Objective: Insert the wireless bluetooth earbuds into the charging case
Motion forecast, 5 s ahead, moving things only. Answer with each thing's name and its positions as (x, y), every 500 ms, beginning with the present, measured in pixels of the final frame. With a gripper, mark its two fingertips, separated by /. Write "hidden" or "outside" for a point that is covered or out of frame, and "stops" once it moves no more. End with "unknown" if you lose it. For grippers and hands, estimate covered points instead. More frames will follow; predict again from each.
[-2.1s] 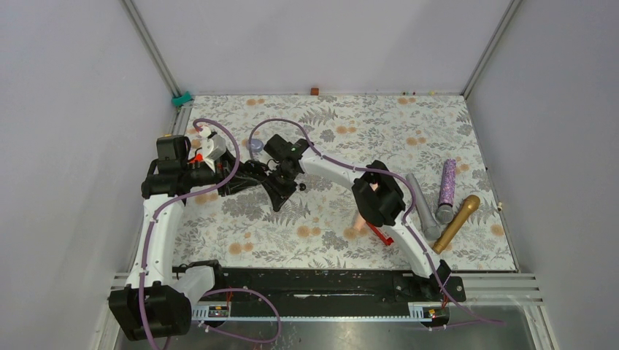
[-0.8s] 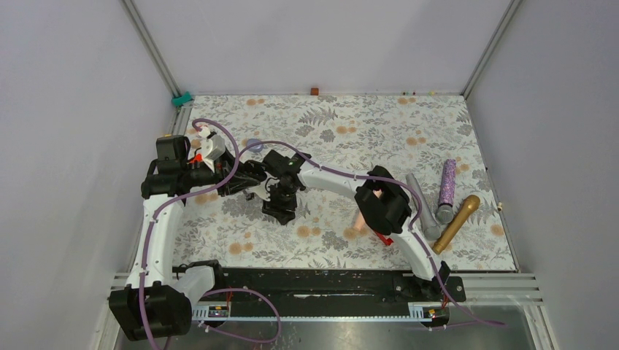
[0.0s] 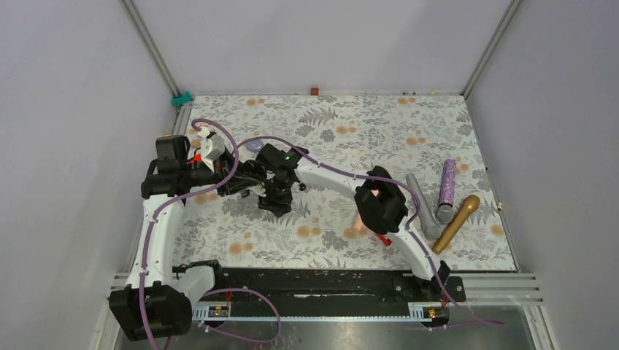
robot's right gripper: (278, 216)/(276, 205) (283, 216)/(279, 203) (282, 211)/(280, 206) (302, 218)/(301, 213) (331, 205)/(332, 200) (330, 209)/(331, 204) (320, 219)/(321, 213) (327, 221)/(327, 212) (330, 217)/(328, 207) (333, 221)/(330, 214) (327, 209)/(328, 204)

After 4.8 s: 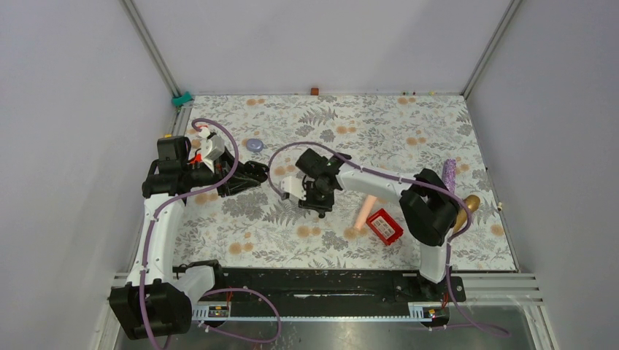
black charging case: (256, 171) (256, 171) (256, 171) (256, 170) (256, 170) (256, 170) (256, 170) (258, 171) (278, 181) (288, 190) (289, 198)
black earbud: (321, 214) (321, 214) (321, 214) (321, 214) (321, 214) (321, 214) (321, 212) (320, 192) (325, 173) (309, 186) (302, 200)
robot's left gripper: (260, 175)/(261, 181) (259, 174)/(260, 180) (259, 174)/(260, 180) (260, 174)/(260, 180) (260, 174)/(260, 180) (259, 174)/(260, 180) (259, 174)/(260, 179) (260, 174)/(260, 180) (281, 187)/(281, 192) (291, 193)/(290, 198) (291, 207)/(289, 213)
robot's right gripper: (322, 212)/(321, 205) (333, 210)/(337, 207) (329, 214)/(333, 214) (326, 211)/(329, 212) (324, 211)/(327, 212) (322, 214)/(325, 215) (321, 215)/(322, 216) (322, 189)/(323, 189) (328, 171)/(329, 170) (314, 184)/(314, 183) (307, 197)/(307, 196)

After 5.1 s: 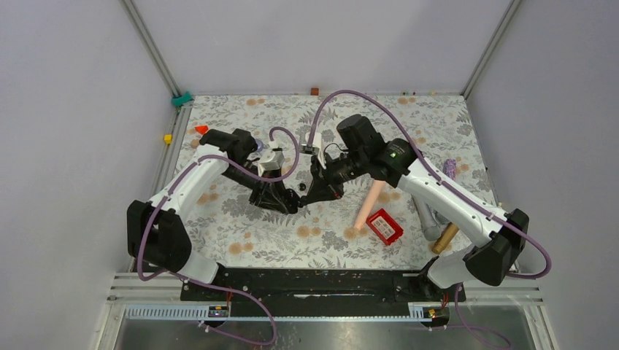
robot's right gripper: (306, 200)/(306, 199) (303, 204)/(303, 203) (302, 203)/(302, 202) (300, 205)/(300, 204) (298, 203)/(298, 202) (296, 204)/(296, 203) (295, 205)/(295, 203) (293, 205)/(293, 203) (290, 204)/(291, 201) (301, 211)/(303, 198) (315, 204)/(322, 172)

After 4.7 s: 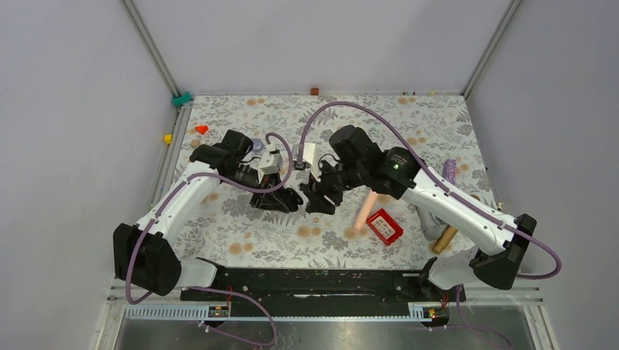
black charging case: (290, 198) (278, 188) (269, 182) (258, 175) (252, 177) stops
robot's left gripper: (292, 204)/(290, 209) (279, 194)/(278, 199) (271, 187)/(270, 193) (258, 176)/(259, 183) (254, 181)/(257, 187) stops
robot's right gripper: (307, 211)/(309, 192) (323, 185)/(337, 153) (329, 159)/(351, 136) (317, 153)/(337, 135) (298, 172)/(313, 162) (319, 168)/(324, 169) (314, 169)/(319, 171) (314, 173)/(319, 175) (309, 171)/(312, 173) (310, 179)/(313, 180) (309, 182)/(314, 185)

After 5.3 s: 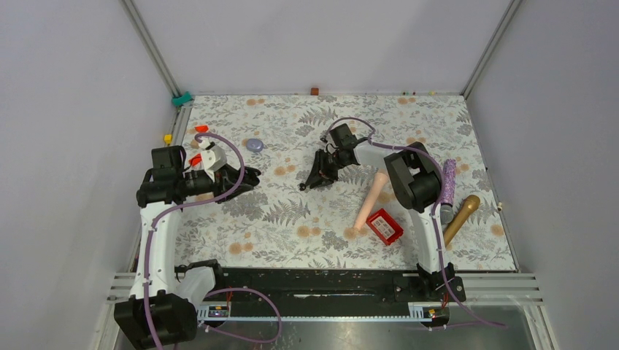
black charging case: (250, 176) (249, 175) (249, 175) (249, 175) (249, 175) (249, 175) (249, 176) (252, 177) (275, 176) (283, 184) (286, 188)
black earbud: (302, 187) (302, 187) (302, 187) (301, 187) (301, 187) (301, 174) (302, 154) (309, 150) (315, 161) (308, 184) (301, 198)
robot's left gripper: (251, 179)/(253, 185) (251, 179)/(253, 185) (250, 178)/(252, 184) (250, 178)/(252, 184) (250, 178)/(252, 184) (250, 179)/(252, 185) (250, 179)/(252, 185) (251, 180)/(253, 186) (277, 180)/(277, 186) (286, 191)/(286, 198) (288, 193)/(287, 200)
robot's right gripper: (306, 185)/(311, 187) (305, 185)/(309, 187) (304, 185)/(308, 187) (301, 186)/(305, 187) (301, 187)/(302, 187) (300, 177)/(301, 177) (304, 150)/(305, 149) (312, 148)/(313, 147) (320, 156)/(320, 155) (310, 186)/(310, 184) (304, 197)/(304, 195)

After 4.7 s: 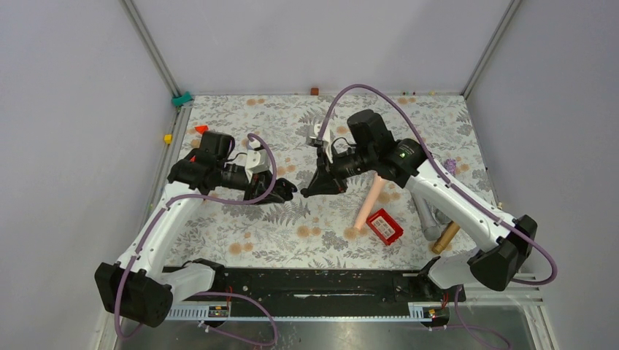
robot's right gripper: (307, 192)/(307, 191) (303, 199)/(303, 197) (301, 196)/(301, 194) (298, 195)/(299, 193) (296, 197)/(297, 196) (294, 198)/(294, 196) (293, 201)/(294, 194) (297, 197)/(298, 192) (293, 201)/(293, 198) (292, 206)/(292, 203) (304, 179)/(305, 174)

